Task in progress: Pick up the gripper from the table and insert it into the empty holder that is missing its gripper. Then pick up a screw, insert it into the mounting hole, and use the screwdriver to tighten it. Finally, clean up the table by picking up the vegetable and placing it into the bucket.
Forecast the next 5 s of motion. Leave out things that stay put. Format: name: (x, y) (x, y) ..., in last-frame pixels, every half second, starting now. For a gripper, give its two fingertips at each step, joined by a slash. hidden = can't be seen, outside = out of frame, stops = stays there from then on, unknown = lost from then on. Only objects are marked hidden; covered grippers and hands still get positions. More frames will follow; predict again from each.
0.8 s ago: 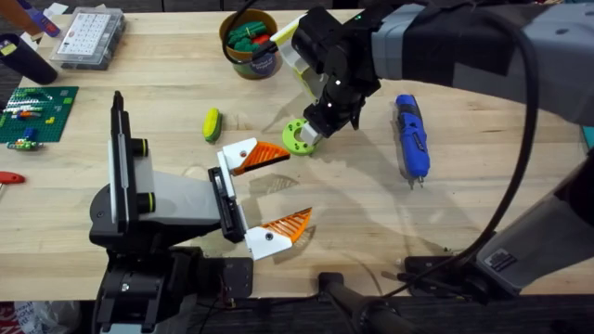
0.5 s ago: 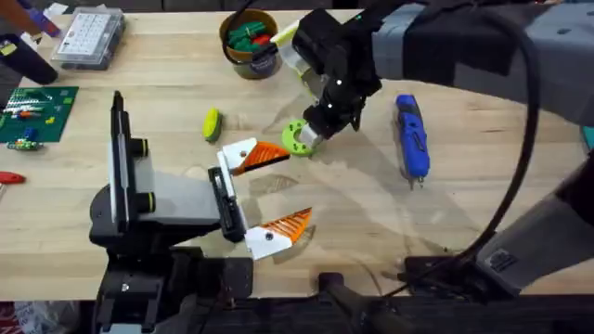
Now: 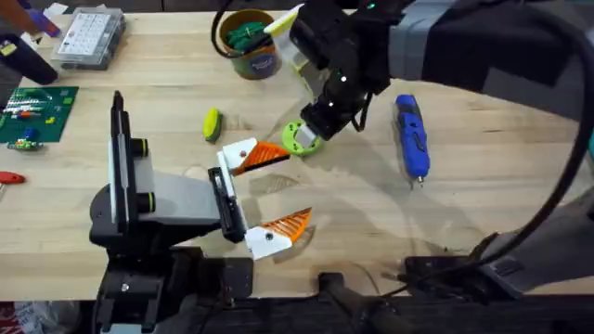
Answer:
small dark screw: (296, 146) hidden hidden hidden hidden hidden hidden hidden (298, 128) (307, 105) (316, 82)
right gripper: (297, 141)/(304, 148) (294, 149)/(302, 155) (293, 153)/(300, 158) (293, 153)/(300, 159) (295, 152)/(302, 158) (297, 148)/(304, 153) (297, 143)/(304, 149) (295, 140)/(301, 145) (297, 127)/(302, 132) (305, 103)/(311, 108) (313, 80)/(319, 85)

